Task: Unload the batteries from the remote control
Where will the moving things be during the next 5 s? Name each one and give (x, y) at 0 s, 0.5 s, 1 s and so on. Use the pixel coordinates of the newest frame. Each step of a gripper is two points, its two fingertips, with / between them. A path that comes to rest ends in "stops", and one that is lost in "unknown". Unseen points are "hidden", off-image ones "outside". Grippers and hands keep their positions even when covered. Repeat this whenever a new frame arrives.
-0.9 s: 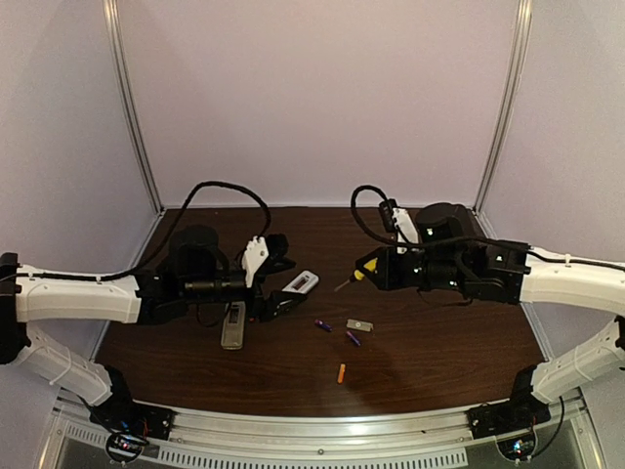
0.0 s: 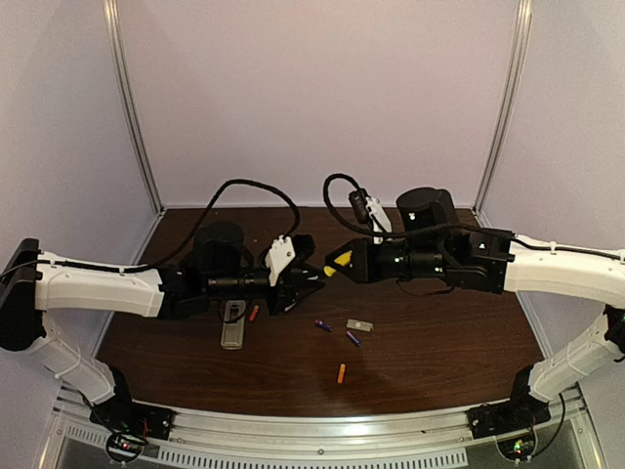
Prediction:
yellow-handled screwdriver: (329, 271) (325, 272) (313, 279) (294, 292) (271, 317) (263, 331) (271, 337) stops
robot's left gripper: (320, 274)/(324, 285) (321, 281)/(321, 281) (309, 287)/(309, 288) (286, 305)/(286, 306) (259, 335)/(259, 336) (252, 349)/(252, 349) (255, 343)/(264, 349) (252, 330)/(269, 343) (247, 280)/(277, 301) (200, 240)/(233, 257) (159, 227)/(195, 240)
robot's right gripper: (327, 260)/(332, 260) (324, 260)/(329, 260) (311, 262)/(346, 257) (342, 259)/(381, 249) (355, 271)/(394, 260) (361, 276)/(400, 263) (369, 277)/(408, 265) (374, 272)/(414, 261) (379, 275)/(421, 265) (386, 278)/(428, 268) (428, 276)/(465, 276)

